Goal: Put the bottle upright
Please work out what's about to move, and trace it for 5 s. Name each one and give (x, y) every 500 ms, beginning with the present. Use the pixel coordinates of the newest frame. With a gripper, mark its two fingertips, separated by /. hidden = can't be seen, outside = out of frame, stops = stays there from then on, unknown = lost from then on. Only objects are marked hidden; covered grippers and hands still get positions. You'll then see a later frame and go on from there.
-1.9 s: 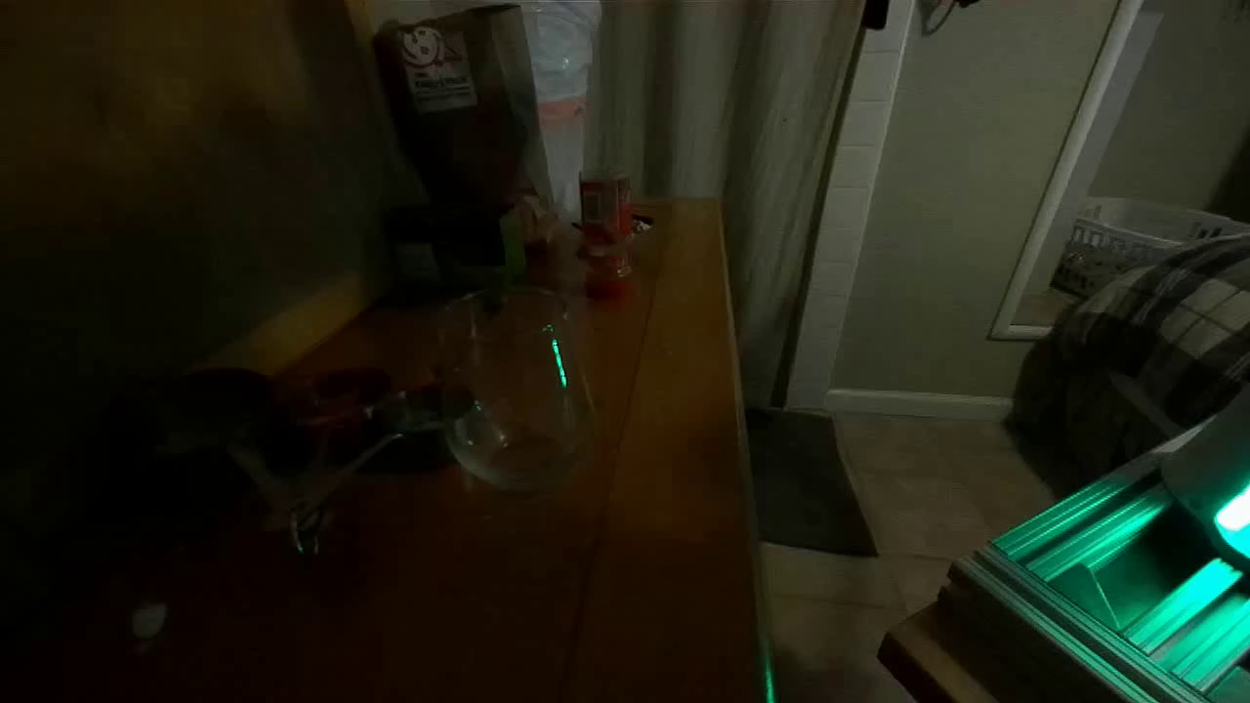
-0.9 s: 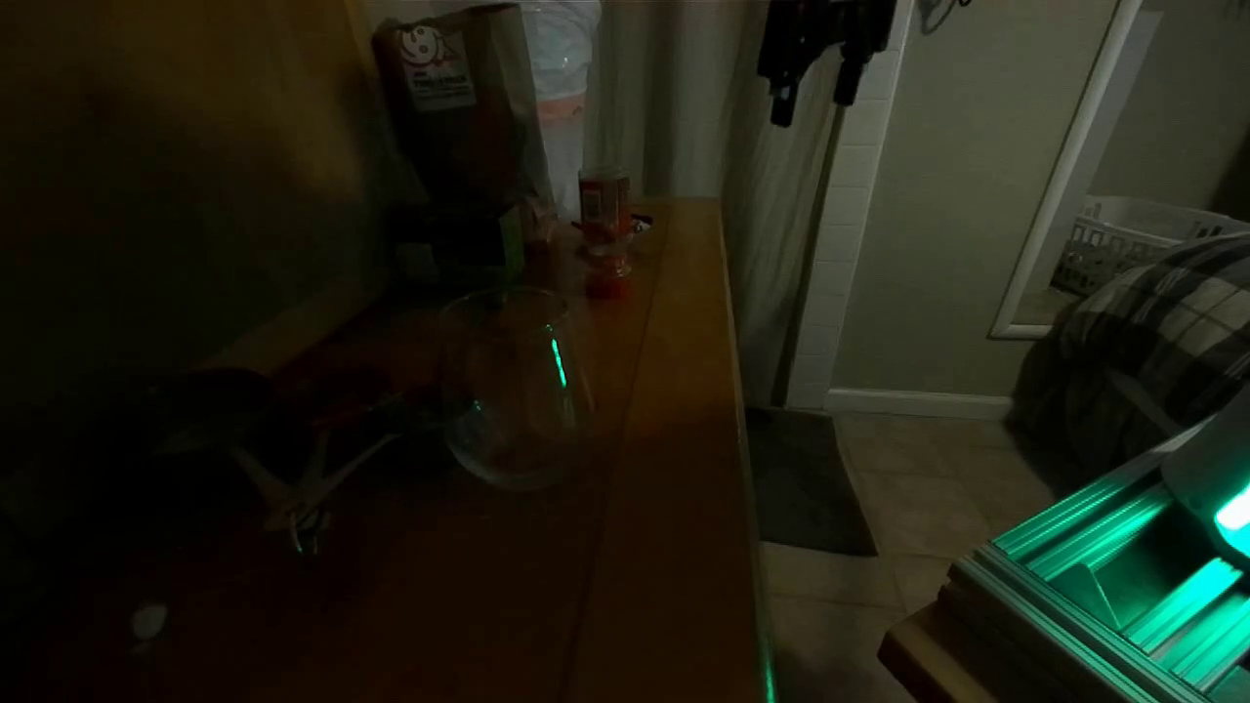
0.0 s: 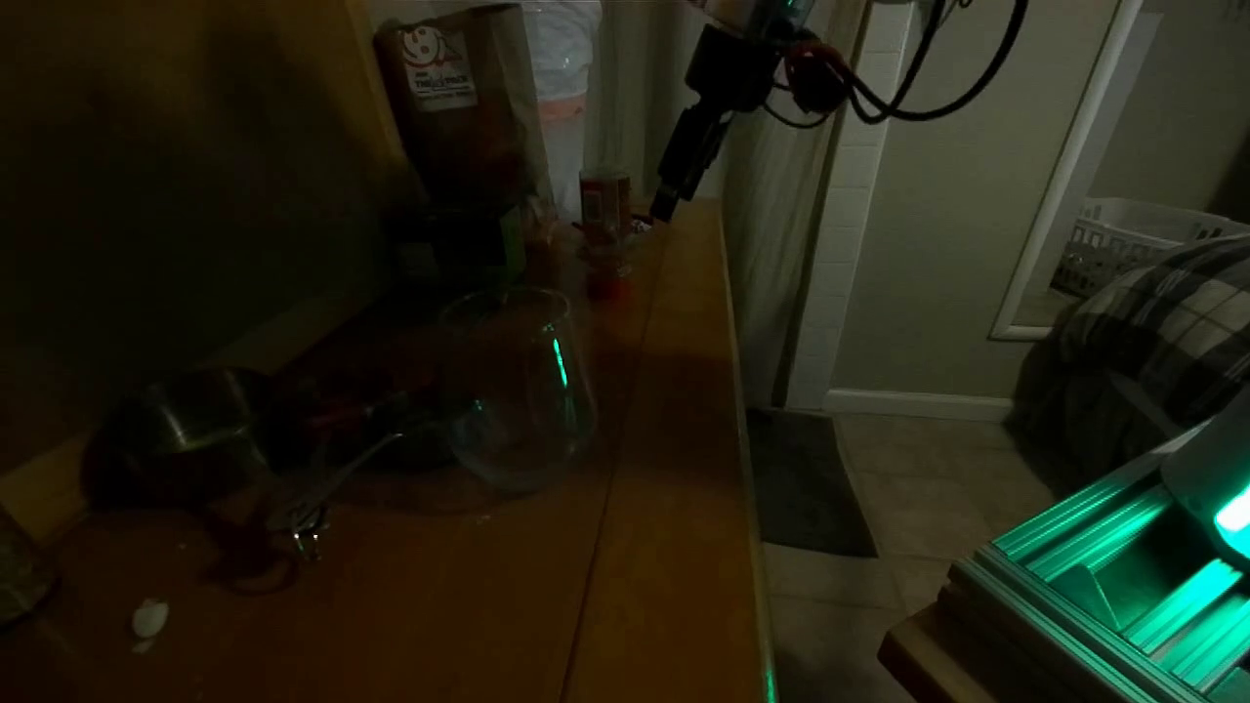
gripper: (681, 197)/(660, 216) (680, 200)/(679, 205) (668, 197)/(666, 200) (655, 192)/(651, 194) (640, 205)/(637, 210) (625, 213)/(620, 221) (615, 220)/(608, 231) (605, 226)/(599, 237) (603, 234)/(599, 243) (611, 227)/(608, 238) (619, 231)/(621, 244)

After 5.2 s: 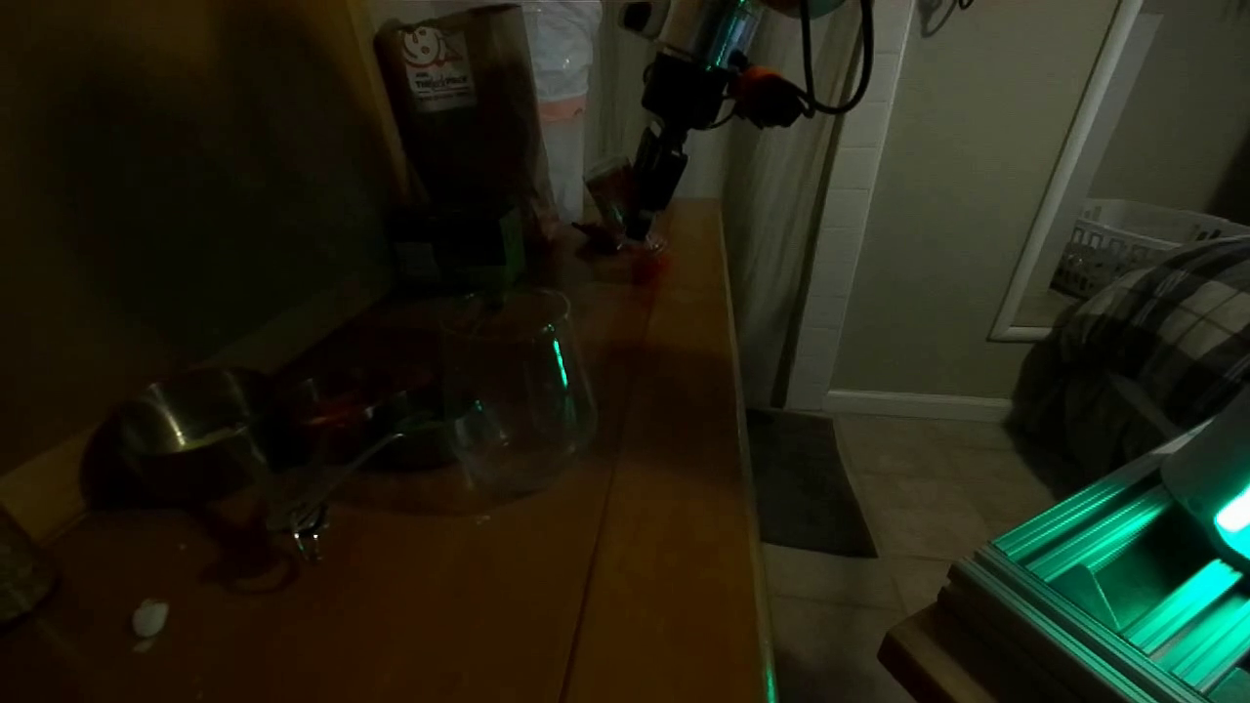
spice bottle with red cap: (629, 219) (631, 161) (631, 143) (645, 193) (647, 213) (618, 231) (585, 250) stops
gripper: (629, 223)/(633, 237) (632, 158)/(641, 169) (633, 150)/(648, 156) (645, 203)/(661, 211) (652, 214)/(666, 225) (636, 221)/(646, 235) (632, 207)/(642, 230) (625, 194)/(623, 215) (626, 208)/(618, 225) (631, 214)/(626, 230) (636, 216)/(633, 236)

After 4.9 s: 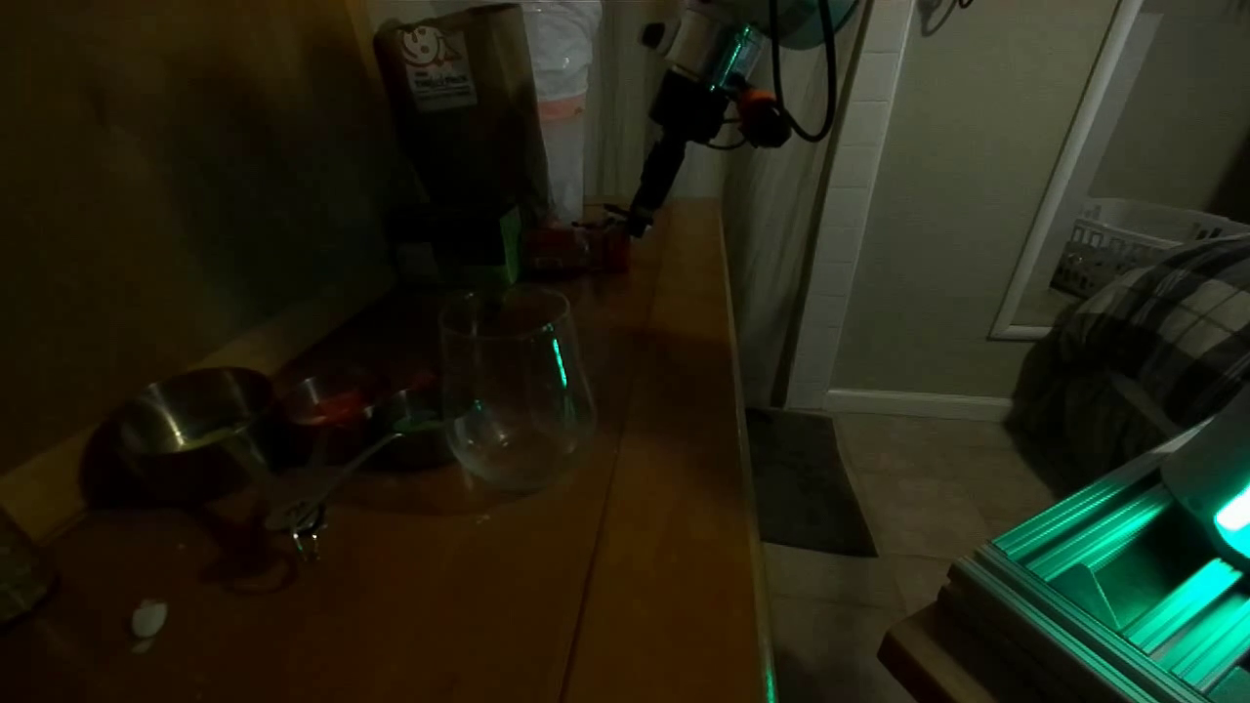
gripper: (637, 215)/(633, 234) (634, 218)/(632, 238) (636, 221)/(635, 242) (630, 233)/(629, 248) (626, 237)/(625, 250) (627, 234)/(625, 246) (624, 196)/(624, 196) (629, 182)/(633, 192) (644, 199)/(659, 220) (626, 215)/(641, 236) (613, 231)/(627, 251)

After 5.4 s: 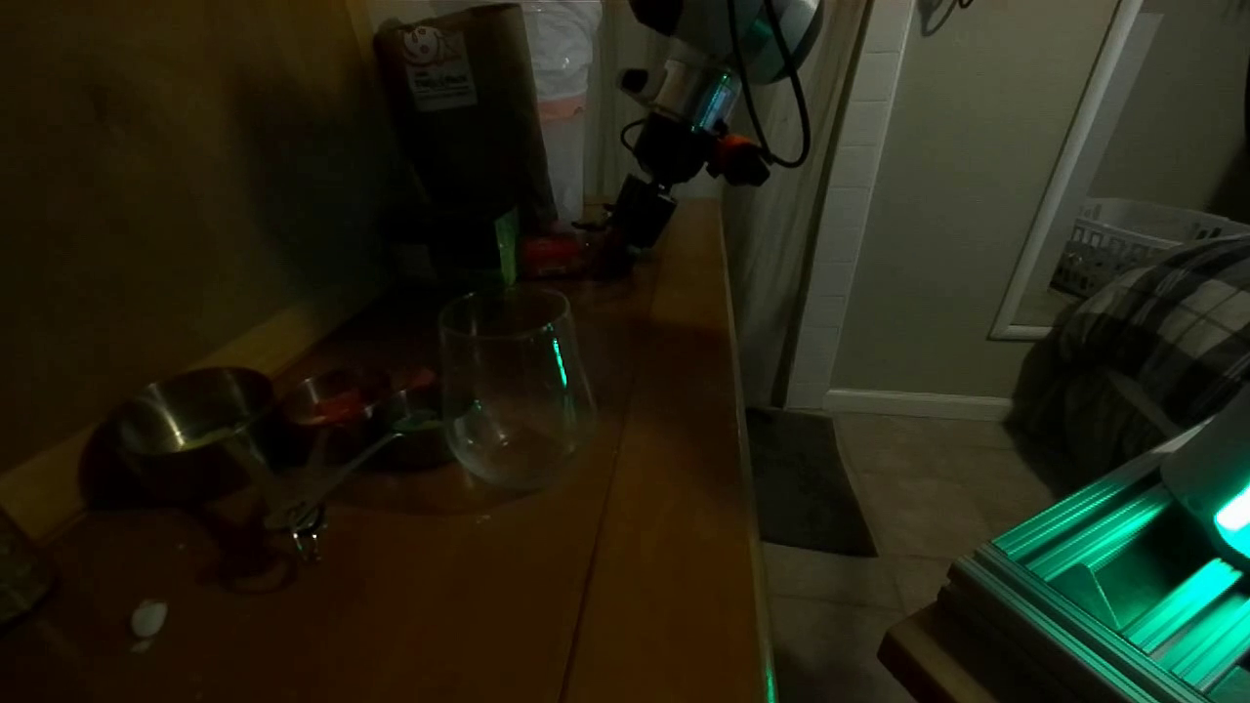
spice bottle with red cap: (576, 256) (580, 240) (596, 209) (629, 174) (654, 158) (647, 178) (677, 173) (667, 221) (672, 202) (674, 194) (669, 189)
gripper: (611, 258)/(621, 272) (618, 257)/(626, 267) (637, 215)/(643, 219) (665, 167)/(670, 168) (700, 132)/(711, 127) (684, 154)/(693, 149) (707, 144)/(724, 133) (682, 186)/(701, 183) (687, 157)/(706, 156) (685, 148)/(706, 150) (679, 144)/(701, 149)

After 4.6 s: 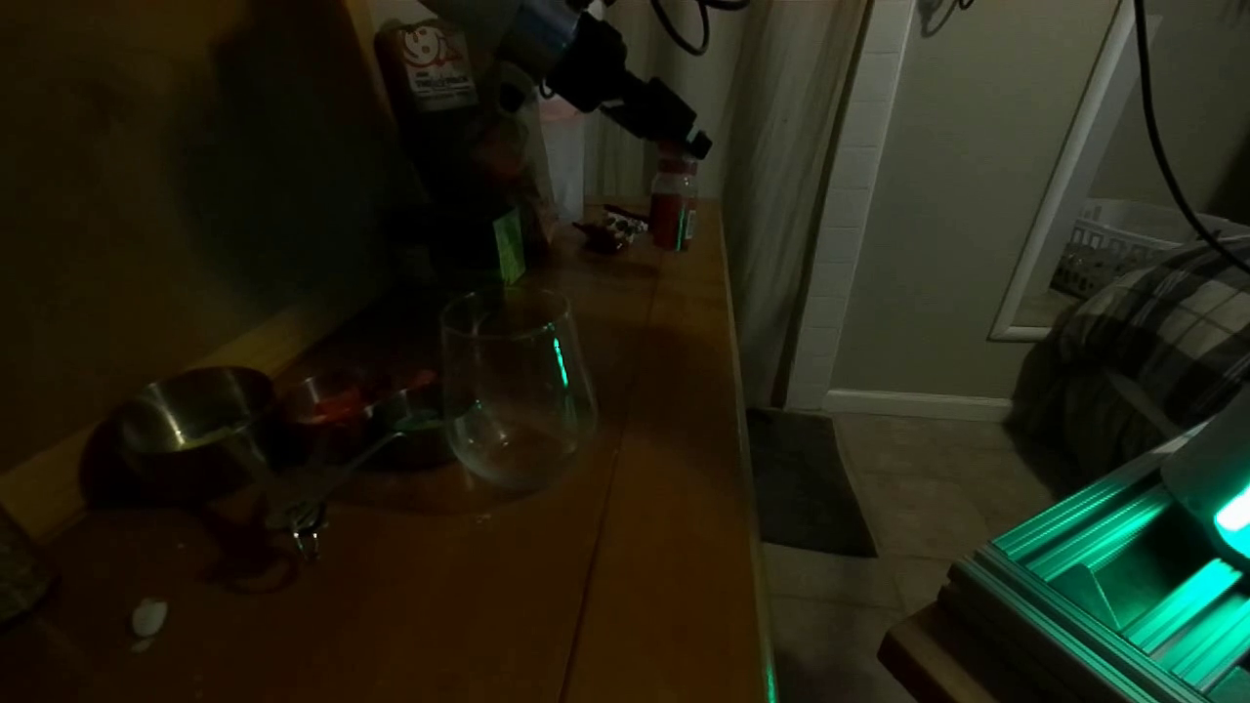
spice bottle with red cap: (674, 193) (668, 188) (653, 190) (649, 195) (650, 196) (644, 205) (639, 214) stops
gripper: (684, 147)/(705, 150) (676, 142)/(699, 147) (659, 148)/(683, 154) (652, 153)/(676, 159) (653, 154)/(678, 159) (650, 151)/(684, 156) (648, 149)/(689, 154) (668, 103)/(708, 101) (684, 32)/(716, 26) (712, 0)/outside outside

